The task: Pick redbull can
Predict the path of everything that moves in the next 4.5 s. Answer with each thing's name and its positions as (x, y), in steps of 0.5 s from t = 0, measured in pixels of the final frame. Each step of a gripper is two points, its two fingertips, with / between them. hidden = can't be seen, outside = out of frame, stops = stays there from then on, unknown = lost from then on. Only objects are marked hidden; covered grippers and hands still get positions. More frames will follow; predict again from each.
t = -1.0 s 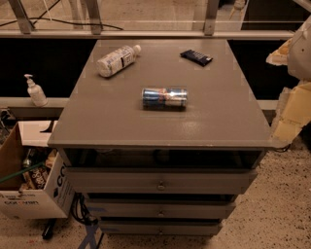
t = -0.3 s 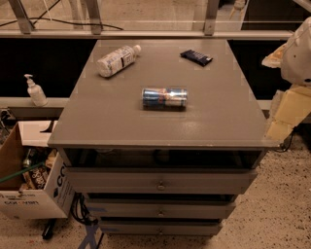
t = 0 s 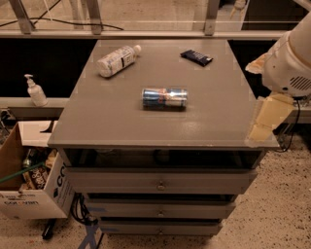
robot gripper: (246, 69)/(251, 143) (221, 68)/(224, 133) (207, 68)/(208, 127) (198, 68)/(199, 123) (189, 68)/(186, 120) (187, 66)/(182, 114) (184, 68)/(176, 114) (176, 78)/(171, 113) (169, 88)/(165, 112) (169, 89)/(165, 109)

